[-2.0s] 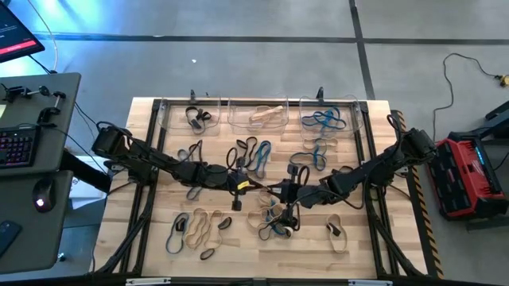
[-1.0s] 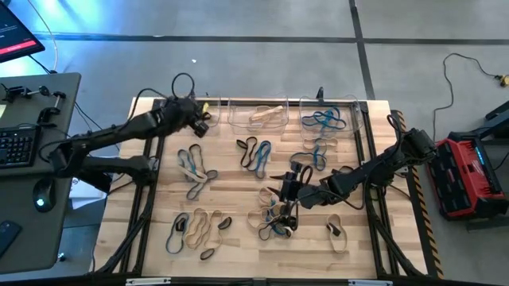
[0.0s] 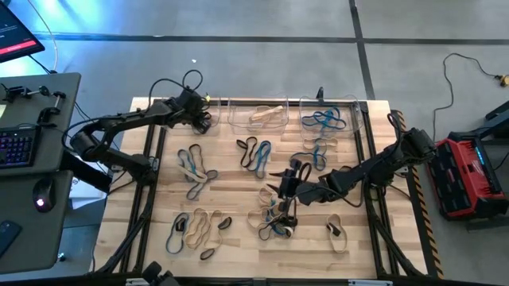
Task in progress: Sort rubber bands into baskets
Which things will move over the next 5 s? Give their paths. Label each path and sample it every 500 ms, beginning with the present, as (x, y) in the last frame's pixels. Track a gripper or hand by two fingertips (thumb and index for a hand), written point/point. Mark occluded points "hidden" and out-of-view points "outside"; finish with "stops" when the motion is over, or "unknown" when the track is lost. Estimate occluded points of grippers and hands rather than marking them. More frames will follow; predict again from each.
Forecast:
beige rubber band: (195, 229) (195, 229) (195, 229) (195, 229) (195, 229) (197, 226) (201, 219) (206, 212) (220, 187) (238, 137) (251, 105)
robot's left gripper: (198, 114)/(202, 117) (196, 111)/(202, 115) (205, 135)/(206, 142) (206, 185)/(203, 194) (207, 206)/(204, 214) (208, 206)/(205, 214) (204, 212)/(204, 212) (208, 208)/(207, 208) (227, 175)/(227, 175) (240, 126)/(240, 126) (250, 94)/(250, 94)

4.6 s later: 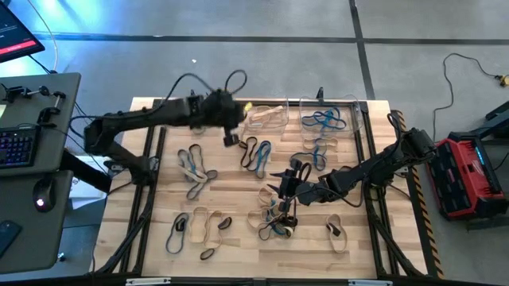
beige rubber band: (242, 127) (253, 100) (257, 109) (259, 114) stops
operator's hand: outside (215, 277)/(219, 269) (223, 270)/(226, 261) (228, 266)/(230, 257) outside outside outside outside outside outside outside
robot's left gripper: (242, 118)/(242, 118) (252, 96)/(252, 96) (257, 103)/(257, 103) (258, 100)/(259, 106) (262, 105)/(262, 109) (250, 134)/(250, 136) (241, 166)/(241, 169) (239, 172)/(239, 174) stops
robot's right gripper: (268, 184)/(270, 175) (271, 184)/(274, 176) (271, 184)/(274, 176) (271, 184)/(274, 176) (271, 183)/(274, 175) (270, 187)/(273, 179) (273, 197)/(275, 189) (288, 218)/(289, 210) (288, 215)/(290, 207) (288, 217)/(290, 212) (284, 207)/(284, 206)

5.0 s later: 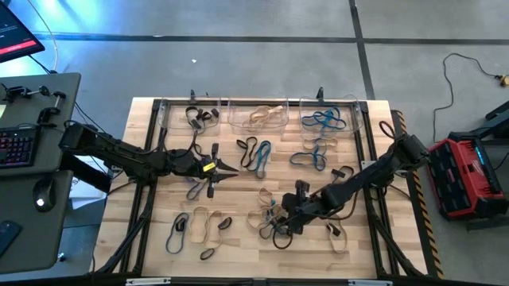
long black rubber band: (270, 225) (266, 198) (257, 190) (256, 191) (249, 187) (225, 153) (202, 109) (193, 90) (193, 102) (191, 109) (190, 116)
robot's left gripper: (239, 172)/(239, 175) (239, 174)/(239, 177) (248, 179)/(247, 187) (256, 176)/(256, 186) (255, 178)/(255, 179) (230, 141)/(230, 141) (195, 100)/(195, 100) (188, 101)/(188, 101) (187, 109)/(188, 109) (188, 102)/(193, 107) (210, 106)/(213, 111)
robot's right gripper: (284, 207)/(284, 206) (269, 183)/(269, 182) (259, 177)/(259, 177) (258, 178)/(258, 178) (257, 179)/(258, 176) (259, 178)/(264, 168) (260, 178)/(265, 168) (262, 178)/(267, 168) (261, 179)/(266, 169) (261, 180)/(266, 170) (270, 177)/(276, 168)

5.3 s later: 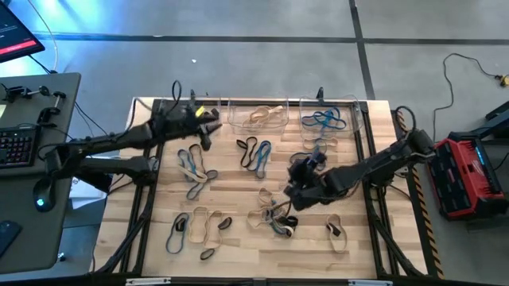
blue rubber band: (308, 160) (308, 160) (308, 160) (308, 160) (307, 159) (310, 145) (321, 129) (329, 119) stops
robot's left gripper: (220, 120)/(223, 125) (227, 148)/(227, 155) (226, 158)/(226, 165) (226, 159)/(226, 166) (226, 159)/(226, 166) (227, 159)/(226, 166) (227, 159)/(226, 166) (226, 159)/(226, 166) (227, 159)/(226, 166) (227, 160)/(226, 167) (220, 187)/(220, 190)
robot's right gripper: (289, 167)/(295, 159) (286, 169)/(289, 159) (287, 164)/(288, 155) (293, 163)/(293, 152) (294, 159)/(295, 158) (298, 133)/(298, 133) (332, 95)/(332, 95) (329, 105)/(329, 105) (329, 113)/(335, 110) (330, 109)/(340, 105) (309, 121)/(310, 121)

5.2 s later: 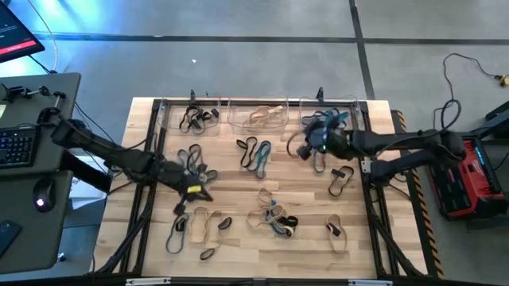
beige rubber band: (199, 225) (199, 225) (199, 225) (199, 225) (200, 226) (213, 201) (228, 150) (242, 118) (250, 112) stops
robot's left gripper: (212, 201)/(212, 202) (204, 213)/(203, 214) (204, 206)/(203, 211) (202, 204)/(202, 209) (206, 208)/(205, 209) (220, 186)/(220, 187) (232, 142)/(232, 142) (239, 103)/(239, 103) (250, 92)/(250, 92) (249, 107)/(249, 107) (252, 107)/(254, 112)
robot's right gripper: (303, 131)/(304, 130) (295, 156)/(296, 156) (273, 185)/(273, 184) stops

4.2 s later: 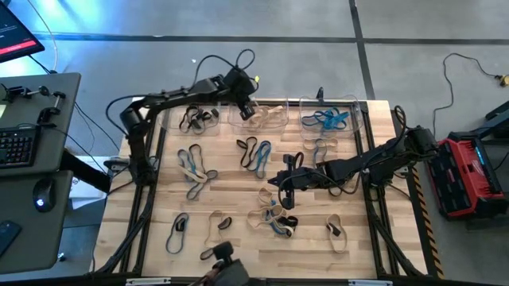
small black rubber band: (291, 220) (291, 220) (291, 220) (291, 220) (291, 220) (291, 220) (288, 216) (283, 199) (272, 180) stops
robot's left gripper: (249, 100)/(249, 100) (248, 108)/(248, 110) (263, 110)/(265, 116) (279, 125)/(280, 131) (270, 141)/(271, 147) (253, 155)/(253, 163) (248, 163)/(248, 171) (248, 169)/(247, 176) (257, 171)/(258, 182) (268, 172)/(270, 184) (268, 178)/(269, 183)
robot's right gripper: (268, 182)/(268, 182) (269, 182)/(269, 182) (270, 182)/(270, 182) (279, 201)/(279, 201) (296, 219)/(296, 211) (297, 223)/(297, 215) (296, 219)/(296, 218) (288, 194)/(288, 193) (277, 178)/(277, 178) stops

